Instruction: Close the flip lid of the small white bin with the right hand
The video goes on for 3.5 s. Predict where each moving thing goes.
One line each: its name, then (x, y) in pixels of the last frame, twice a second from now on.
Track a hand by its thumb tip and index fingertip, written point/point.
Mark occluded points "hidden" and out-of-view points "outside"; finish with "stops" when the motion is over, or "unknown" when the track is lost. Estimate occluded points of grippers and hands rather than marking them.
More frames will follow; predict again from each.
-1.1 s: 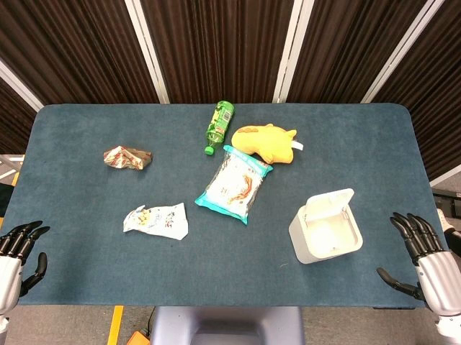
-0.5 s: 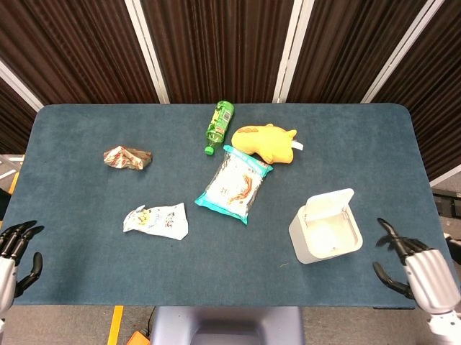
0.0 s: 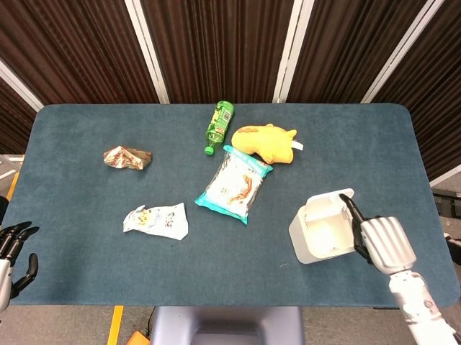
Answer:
right robot hand: (354, 222)/(340, 195) (334, 216)/(319, 189) (339, 240)/(320, 208) (350, 265)/(328, 236) (359, 267)/(340, 240) (361, 260)/(345, 234) (374, 257)/(370, 222) (388, 263)/(400, 215)

